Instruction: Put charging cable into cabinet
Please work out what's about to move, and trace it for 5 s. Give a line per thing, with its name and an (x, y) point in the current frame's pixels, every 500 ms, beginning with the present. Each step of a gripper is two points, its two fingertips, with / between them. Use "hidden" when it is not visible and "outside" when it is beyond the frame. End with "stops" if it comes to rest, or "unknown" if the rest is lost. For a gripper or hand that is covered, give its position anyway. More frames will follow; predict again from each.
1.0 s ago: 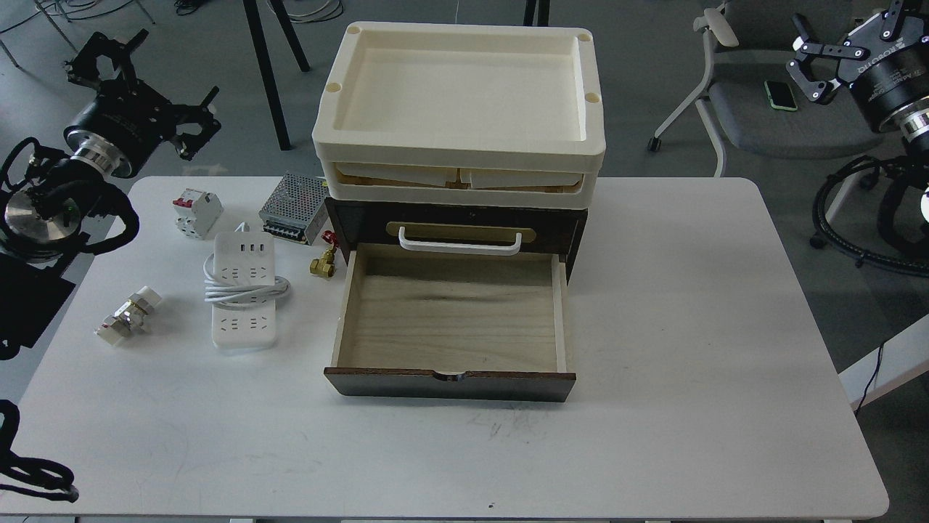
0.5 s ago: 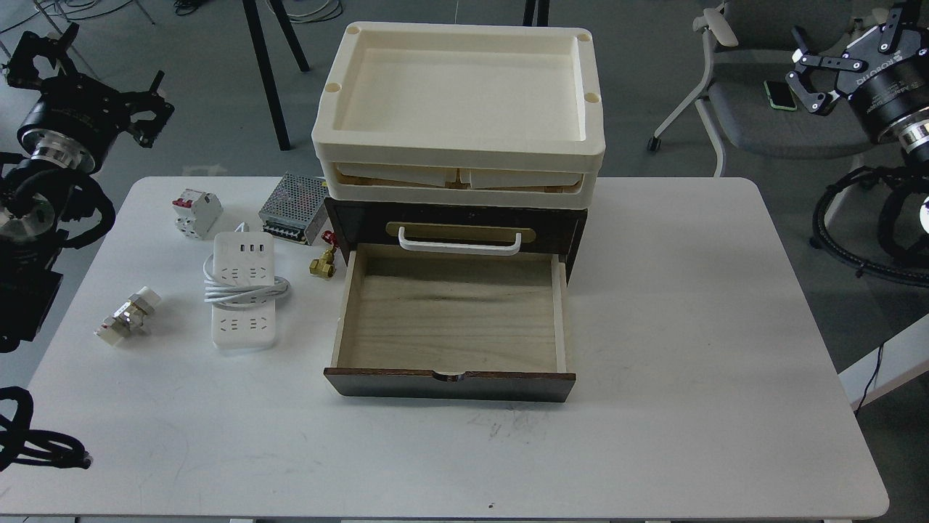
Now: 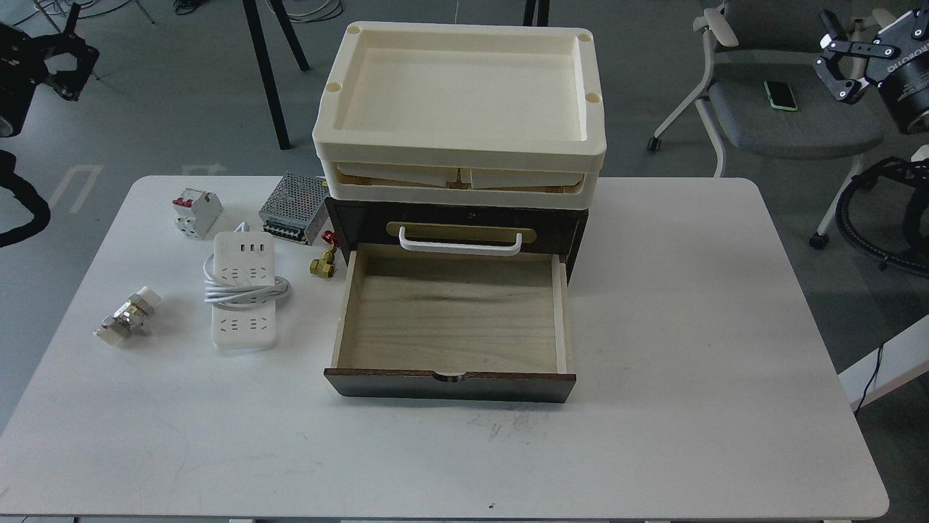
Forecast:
white power strip with wrapped cable: (245, 289) (245, 289) (245, 289) (245, 289) (245, 289) (245, 289) (246, 289) (248, 287) (229, 270) (261, 304) (333, 297)
robot's left gripper: outside/(87, 11) outside/(128, 7) (256, 288)/(215, 243) (268, 290)/(226, 255) (272, 293)/(235, 262) (274, 301)/(247, 275) (265, 294)/(251, 282) (261, 278)/(260, 278) (238, 253)/(238, 252) (258, 268)/(258, 268) (360, 248)/(360, 248)
robot's right gripper: outside/(831, 12) outside/(894, 34) outside/(822, 38) outside/(827, 61) (910, 16)/(825, 76) (910, 26)/(827, 85) (912, 29)/(828, 88) (908, 45)/(827, 101) (913, 51)/(831, 107) (919, 55)/(837, 110) (918, 69)/(838, 123)

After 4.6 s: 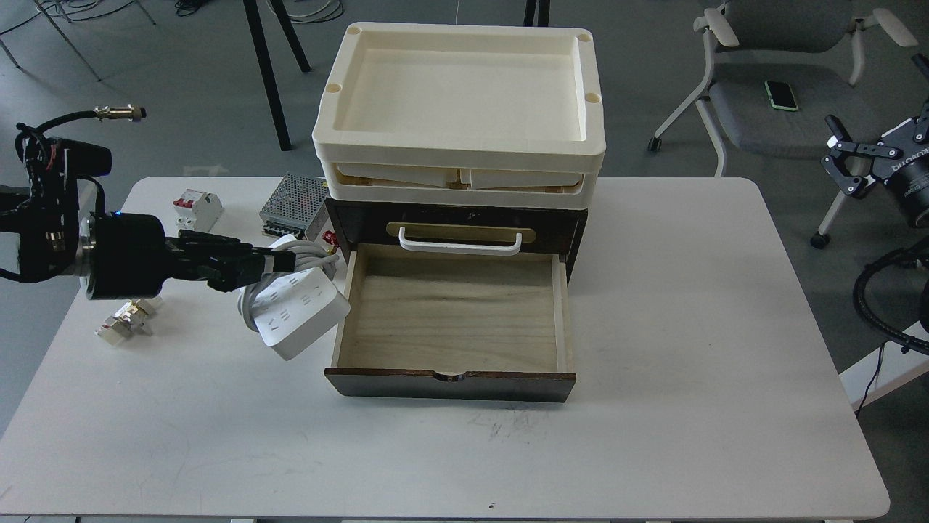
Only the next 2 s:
white power strip with wrapped cable: (292, 296) (346, 297) (393, 301) (407, 317) (421, 341)
robot's left gripper: (284, 258)/(284, 258) (369, 256)/(368, 256) (380, 267)/(380, 267) (405, 280)/(387, 285) (413, 254)/(383, 273)
robot's right gripper: (917, 62)/(837, 116) (920, 69)/(840, 122) (922, 72)/(843, 125) (921, 80)/(842, 132) (919, 86)/(841, 137)

